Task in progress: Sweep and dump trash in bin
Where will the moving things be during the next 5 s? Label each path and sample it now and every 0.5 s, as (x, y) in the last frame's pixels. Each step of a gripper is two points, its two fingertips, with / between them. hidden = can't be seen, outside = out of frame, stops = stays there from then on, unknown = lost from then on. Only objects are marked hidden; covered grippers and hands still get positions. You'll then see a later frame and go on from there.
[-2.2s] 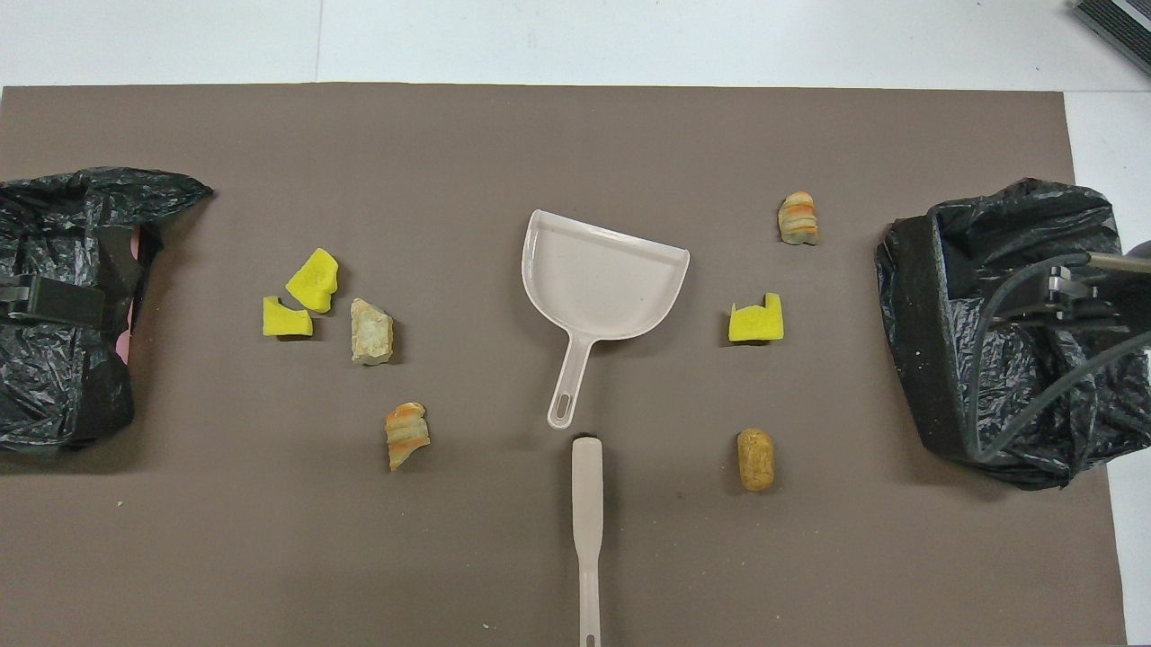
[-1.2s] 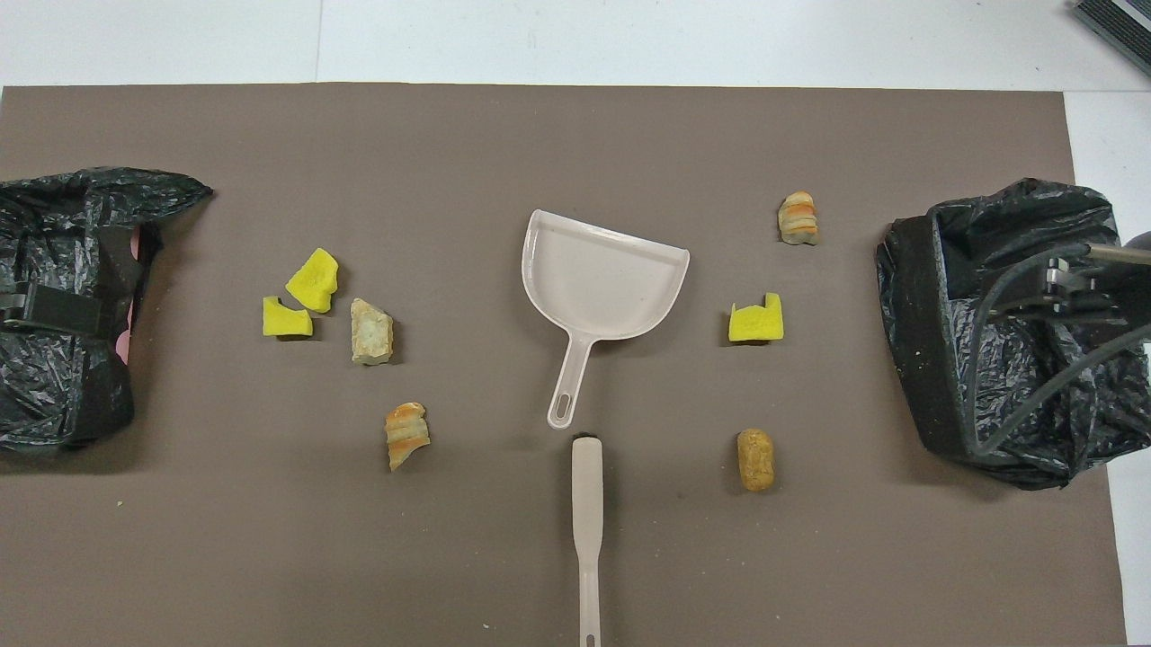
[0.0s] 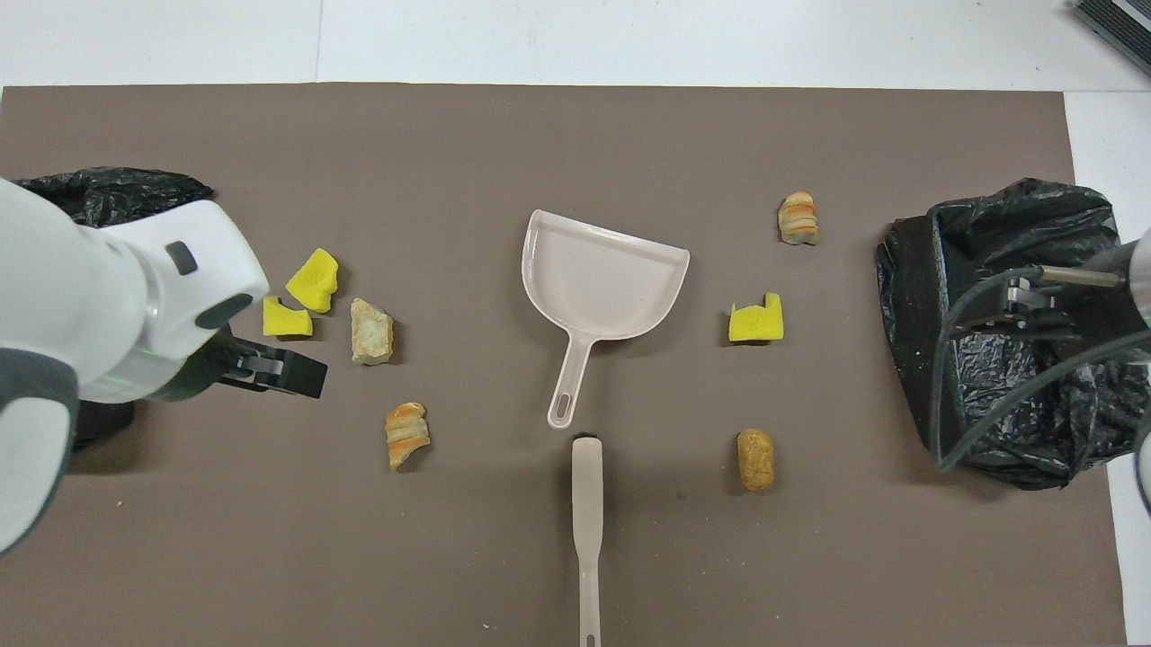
beige dustpan: (601, 295) (601, 295) (601, 295) (601, 295) (601, 295) (601, 295) (601, 292) (590, 281) (567, 269) (561, 279) (586, 320)
beige hand brush: (586, 543) (586, 543) (586, 543) (586, 543) (586, 543) (586, 543) (588, 543) (582, 542) (559, 530) (514, 491) (432, 425)
robot's left gripper: (306, 381)/(210, 363) (451, 481)/(357, 456) (517, 558)/(435, 528) (580, 602)/(511, 573) (621, 593)/(555, 579) (627, 593)/(563, 582) (608, 594)/(571, 590) (594, 592)/(576, 590) (569, 573)/(549, 572) (521, 533)/(502, 531) (446, 475)/(425, 475)
robot's right gripper: (1059, 343)/(953, 325) (880, 302)/(790, 287) (722, 291)/(646, 274) (620, 322)/(552, 303) (601, 352)/(540, 333) (593, 369)/(547, 356) (598, 350)/(568, 341) (596, 337)/(572, 334) (615, 316)/(594, 327) (638, 299)/(627, 318) (655, 303)/(652, 326)

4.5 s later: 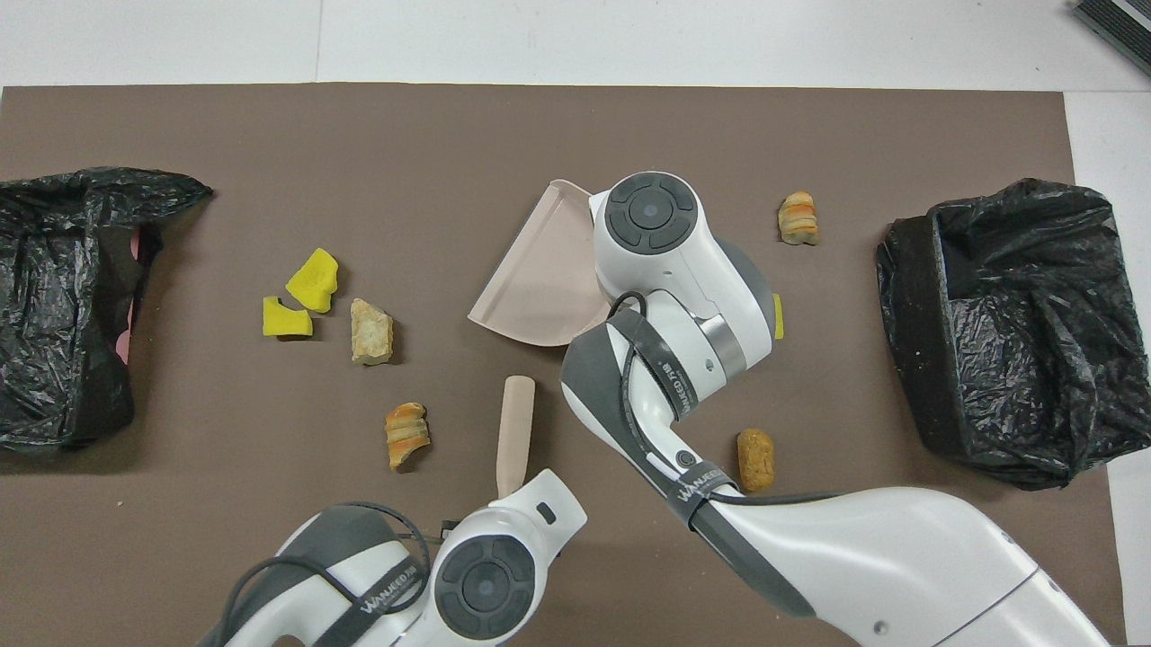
beige dustpan: (561, 280) (588, 323) (594, 346) (595, 362) stops
beige hand brush: (511, 487) (428, 421) (326, 376) (241, 344) (248, 341) (351, 357) (454, 400) (489, 421) (471, 434) (395, 468) (388, 493)
yellow sponge piece: (313, 280) (313, 280) (313, 280) (313, 280) (322, 278) (405, 284) (505, 308) hidden hidden hidden hidden
yellow and green sponge piece: (286, 318) (286, 318) (286, 318) (286, 318) (304, 319) (397, 335) (493, 368) (533, 391) (544, 405) (547, 415) (547, 415)
pale croissant piece: (371, 332) (371, 332) (371, 332) (371, 332) (371, 332) (439, 334) (528, 364) (563, 381) (572, 385) stops
robot's left gripper: (516, 528)/(497, 526) (442, 470)/(421, 471) (339, 410)/(318, 413) (246, 386)/(225, 388) (252, 383)/(233, 383) (349, 395)/(330, 391) (456, 436)/(437, 433) (511, 467)/(493, 464) (493, 473)/(474, 475) (420, 502)/(400, 510) (416, 529)/(397, 539)
robot's right gripper: (639, 298)/(628, 318) (654, 305)/(651, 329) (654, 325)/(656, 349) (654, 340)/(656, 364) stops

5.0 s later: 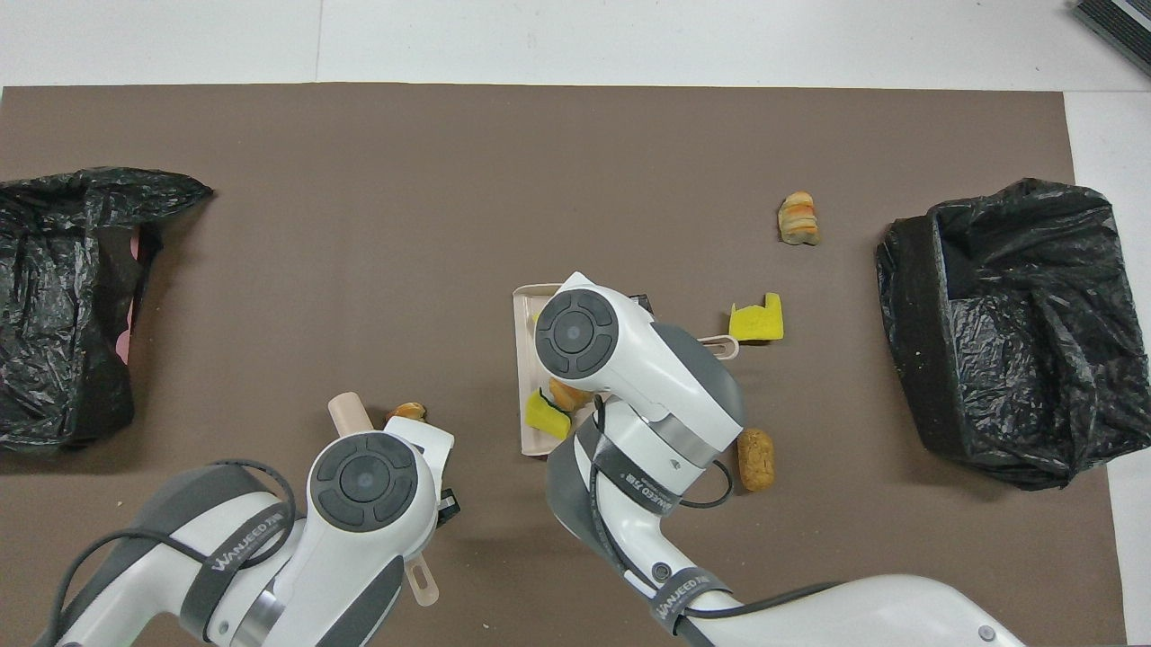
beige dustpan: (593, 363) (591, 366) (590, 370) (590, 372) (590, 372) (590, 371) (605, 356) (681, 324) (851, 309) (1028, 315) (1103, 320)
beige hand brush: (383, 496) (442, 459) (456, 438) (460, 447) (499, 449) (472, 429) (447, 415) (469, 440) (512, 490) (530, 518) (530, 518)
yellow sponge piece: hidden hidden (551, 329) (550, 331) (550, 331) (551, 330) (568, 316) (649, 283) (821, 264) (1000, 268) (1082, 274)
yellow and green sponge piece: (547, 415) (546, 417) (545, 420) (546, 422) (551, 424) (556, 425) (569, 411) (637, 382) (803, 374) (984, 381) (1062, 383)
pale croissant piece: (572, 385) (570, 388) (568, 391) (569, 394) (578, 396) (585, 396) (601, 382) (680, 352) (851, 337) (1029, 342) (1110, 346)
striped croissant piece: (406, 433) (467, 405) (499, 389) (511, 389) (536, 390) (540, 390) (555, 373) (627, 339) (790, 323) (967, 327) (1045, 332)
robot's left gripper: (413, 529)/(394, 539) (468, 498)/(450, 504) (483, 467)/(463, 472) (457, 484)/(438, 487) (526, 499)/(508, 498) (477, 458)/(458, 459) (462, 451)/(443, 454) (485, 470)/(466, 473) (528, 537)/(509, 539) (543, 554)/(514, 558) (520, 470)/(451, 485)
robot's right gripper: (652, 344)/(655, 367) (652, 345)/(654, 368) (650, 350)/(652, 373) (650, 351)/(653, 374) (650, 352)/(653, 375) (650, 351)/(653, 374) (665, 339)/(667, 362) (746, 313)/(745, 339) (941, 294)/(940, 323) (1125, 307)/(1125, 336) outside

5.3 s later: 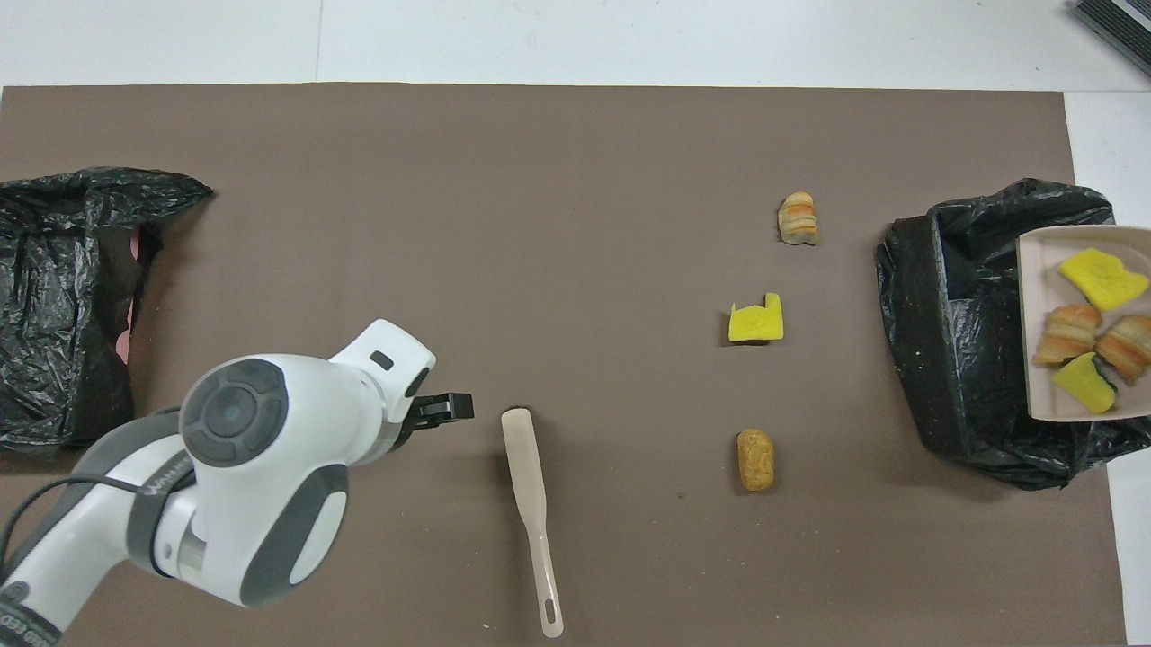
beige dustpan: (1119, 323) (1114, 332) (1108, 335) (1105, 323) (1106, 295) (1033, 261) (881, 208) (731, 178) (616, 202) (552, 216) (526, 234)
yellow sponge piece: (1102, 279) (1090, 290) (1065, 302) (1026, 309) (1025, 313) hidden hidden (1025, 313) stops
yellow and green sponge piece: (1084, 383) (1026, 395) (991, 414) (989, 417) (989, 417) hidden (989, 417) stops
pale croissant piece: (1129, 347) (1064, 363) (1015, 367) (1000, 361) (1000, 361) hidden (1000, 361) stops
striped croissant piece: (1067, 334) (1003, 333) (973, 329) (978, 327) (978, 327) (978, 327) hidden (978, 327) stops
robot's left gripper: (458, 410)/(389, 423) (340, 331)/(264, 338) (216, 297)/(134, 300) (178, 275)/(90, 277) (143, 288)/(51, 284) (127, 312)/(33, 307) stops
robot's right gripper: outside outside outside outside outside outside (962, 204)/(946, 232) (772, 229)/(747, 242) (624, 271)/(599, 273) (559, 283)/(536, 281) (537, 300)/(514, 299)

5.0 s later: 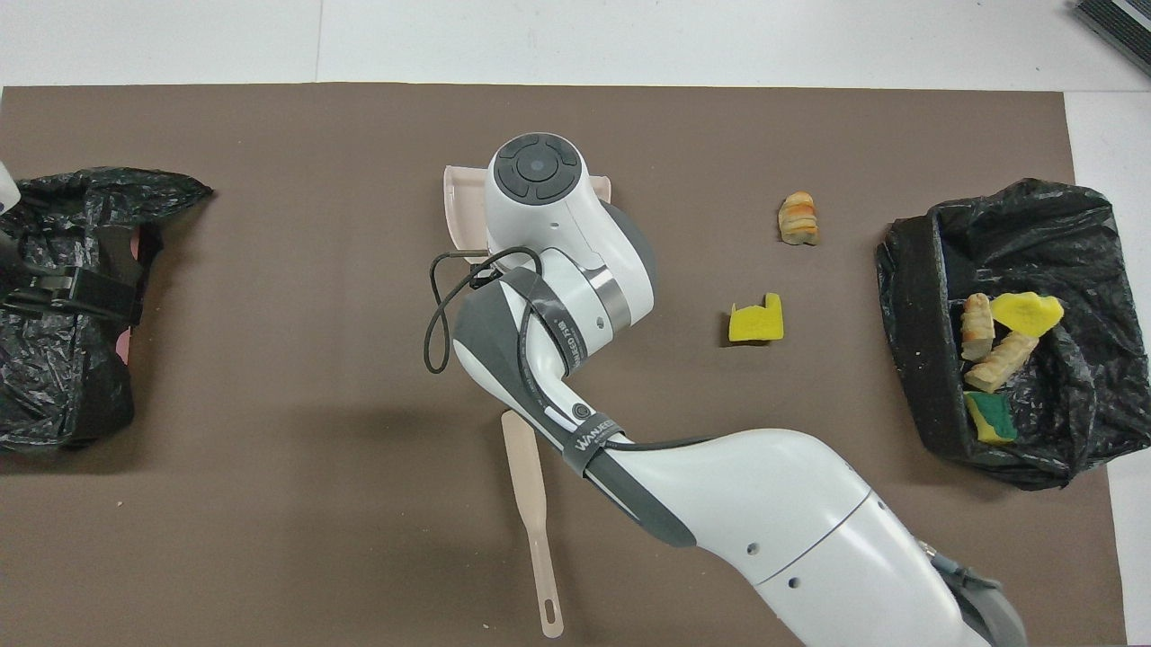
beige dustpan: (525, 235) (514, 241) (520, 248) (520, 248) (520, 248) (520, 248) (520, 248) (520, 248) (520, 248) (518, 236) (488, 221)
beige hand brush: (530, 518) (530, 518) (530, 518) (530, 518) (530, 518) (530, 518) (530, 518) (530, 518) (530, 518) (532, 514) (594, 511)
robot's left gripper: (130, 313)/(37, 307) (130, 313)/(37, 307) (130, 313)/(37, 307) (136, 306)/(43, 300) (267, 264)/(177, 257) (407, 258)/(327, 258) (512, 289)/(440, 287) (556, 324)/(489, 324) (546, 333)/(505, 333) (529, 324)/(506, 324) (475, 301)/(452, 297)
robot's right gripper: (537, 300)/(514, 299) (527, 306)/(504, 306) (541, 296)/(506, 296) (568, 262)/(496, 257) (596, 334)/(513, 331) (600, 482)/(520, 486) (579, 542)/(506, 551) (576, 590)/(506, 603) (574, 602)/(521, 613) (555, 592)/(535, 595) (569, 597)/(549, 593)

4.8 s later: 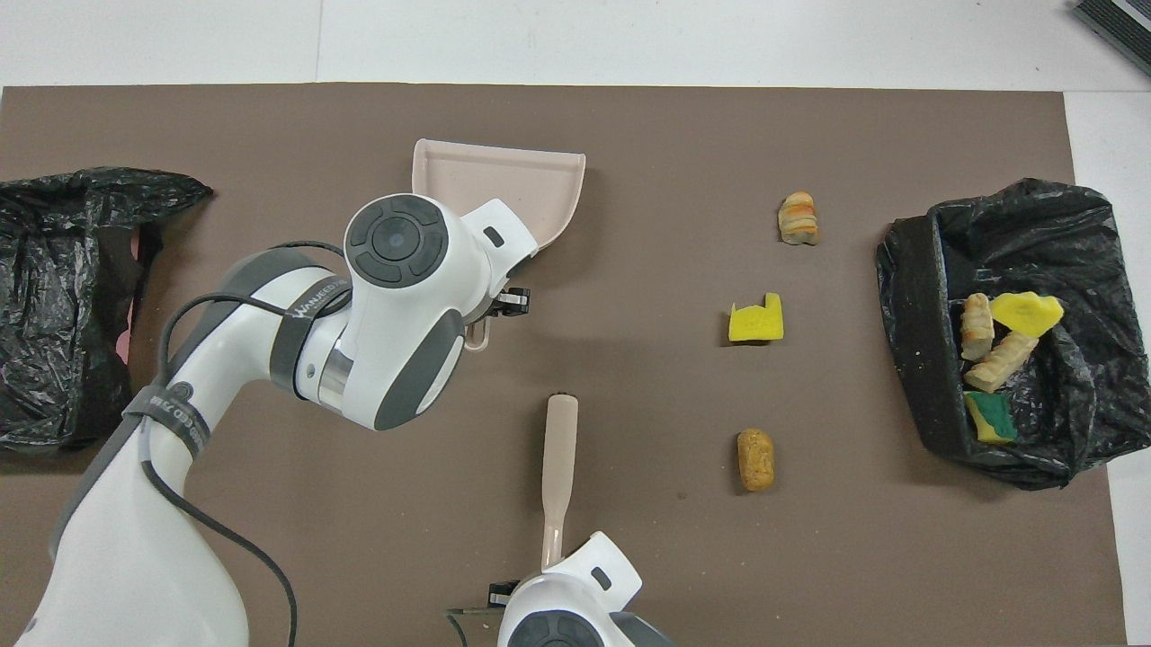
beige dustpan: (495, 216) (477, 231) (485, 268) (522, 330) (565, 390) (565, 392) (552, 380) (553, 375) (559, 371) (568, 370) (573, 372)
beige hand brush: (556, 503) (660, 525) (737, 537) (745, 526) (712, 471) (653, 435) (619, 426) (722, 323) (806, 245) (856, 215) (833, 251)
brown oblong nugget: (755, 460) (755, 460) (755, 460) (747, 449) (718, 401) (640, 363) (535, 350) (531, 347) (531, 346) (536, 347) (543, 350)
robot's left gripper: (496, 306)/(473, 304) (431, 302)/(409, 294) (399, 334)/(385, 315) (418, 371)/(410, 349) (463, 429)/(460, 406) (467, 428)/(462, 405) (447, 416)/(443, 393) (448, 416)/(441, 394) (463, 424)/(454, 402) (476, 431)/(466, 411) (484, 436)/(473, 416)
robot's right gripper: (559, 588)/(539, 587) (631, 612)/(610, 605) (712, 622)/(694, 608) (711, 616)/(694, 602) (686, 534)/(669, 523) (637, 515)/(619, 509) (634, 515)/(614, 518) (745, 409)/(725, 412) (835, 317)/(815, 322) (892, 277)/(872, 284) (862, 312)/(843, 317)

